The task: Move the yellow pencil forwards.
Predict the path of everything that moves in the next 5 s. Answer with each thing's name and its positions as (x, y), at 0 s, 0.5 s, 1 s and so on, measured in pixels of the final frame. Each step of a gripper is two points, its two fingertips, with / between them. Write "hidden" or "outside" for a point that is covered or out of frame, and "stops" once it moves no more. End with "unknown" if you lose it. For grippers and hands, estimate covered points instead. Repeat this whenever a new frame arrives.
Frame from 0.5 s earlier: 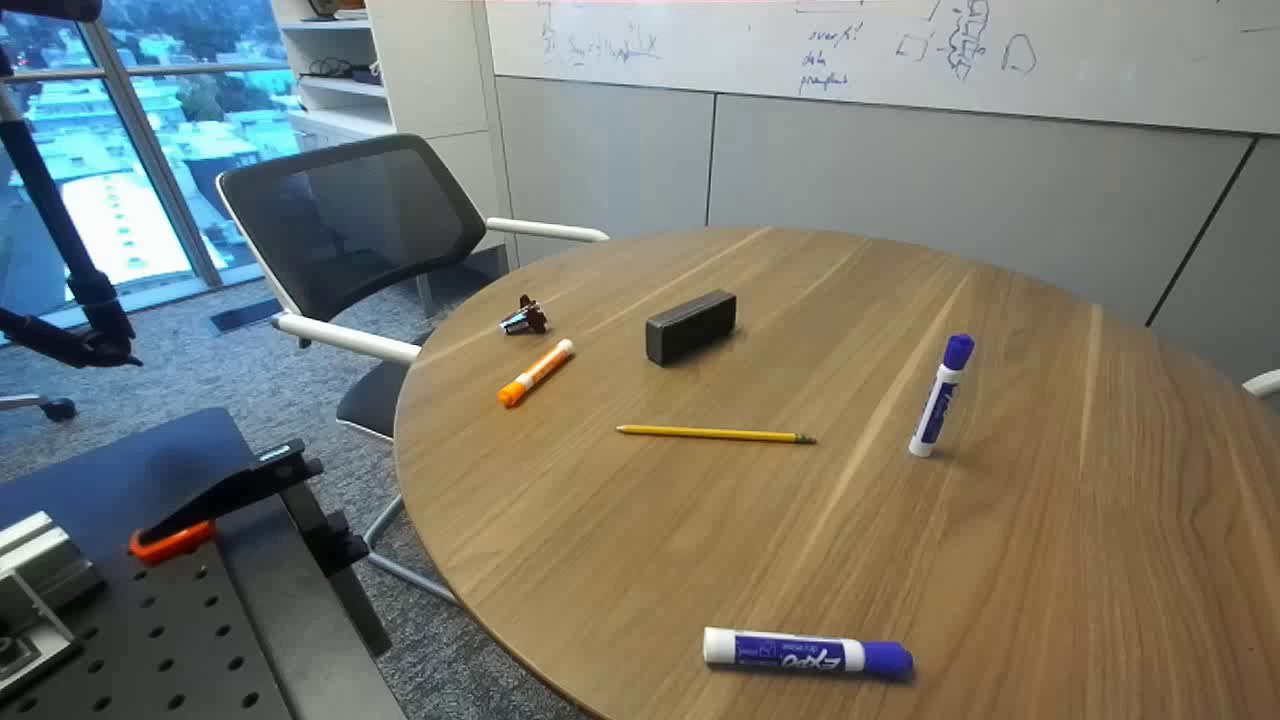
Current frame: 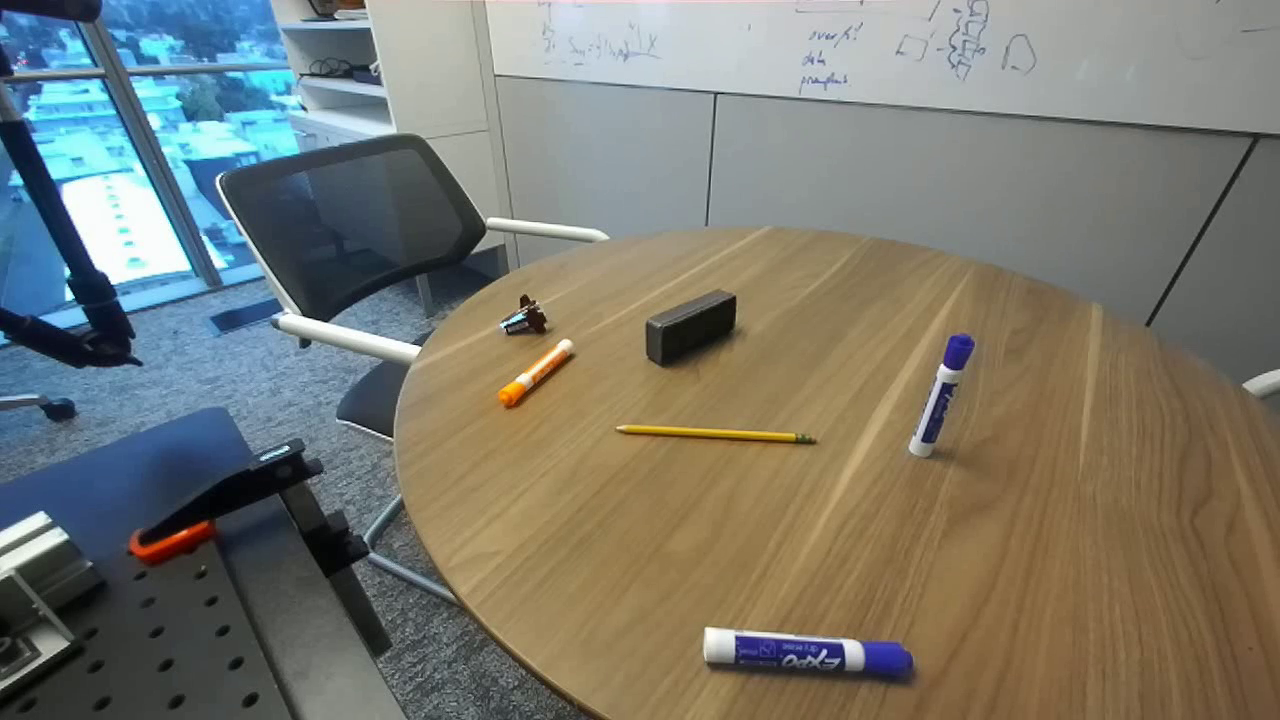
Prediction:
yellow pencil: (716, 434) (716, 434) (716, 434) (716, 434) (716, 434) (716, 434) (716, 434) (716, 434) (716, 432) (677, 392) (603, 417)
gripper: outside outside (446, 46)/(372, 43) (657, 212)/(594, 173) (733, 337)/(687, 287) (746, 416)/(713, 363) (749, 453)/(721, 399) (739, 457)/(724, 420) (739, 437)/(736, 431) (716, 388)/(713, 384) (622, 431)/(618, 426)

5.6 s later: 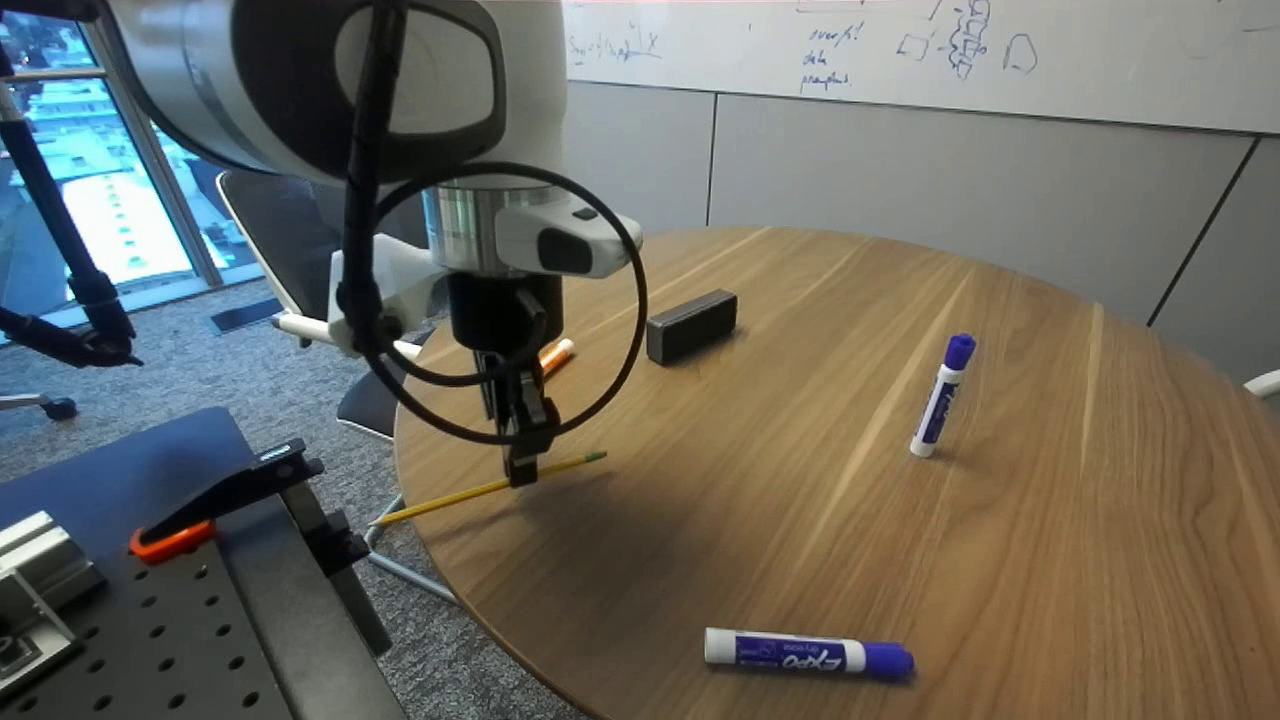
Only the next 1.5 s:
yellow pencil: (492, 488) (558, 459) (579, 476) (584, 476)
gripper: (522, 481)/(519, 476) (591, 448)/(588, 443) (607, 463)/(604, 458) (563, 454)/(542, 423)

